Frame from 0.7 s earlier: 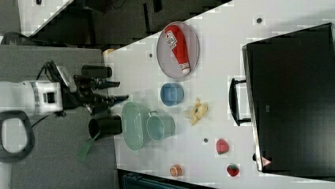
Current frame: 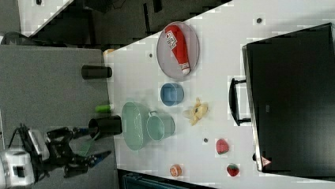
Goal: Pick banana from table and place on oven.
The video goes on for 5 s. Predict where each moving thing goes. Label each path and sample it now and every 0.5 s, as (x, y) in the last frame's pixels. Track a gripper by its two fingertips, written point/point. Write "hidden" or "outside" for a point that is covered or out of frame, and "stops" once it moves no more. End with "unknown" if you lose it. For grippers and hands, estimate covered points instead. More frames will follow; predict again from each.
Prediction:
peeled yellow toy banana: (197, 112) (197, 112) (197, 112) (198, 111) (198, 110) (186, 108) (150, 105) (114, 101) (166, 105) (240, 110) (271, 103)
robot gripper: (98, 131)/(111, 152) (134, 120)/(147, 139) (170, 109)/(183, 125) (187, 106)/(198, 119) (193, 108)/(200, 116) (184, 109)/(189, 114) (150, 106)/(156, 111) (117, 103)/(122, 108) (165, 106)/(172, 113) (235, 109)/(242, 120) (263, 100)/(276, 120)

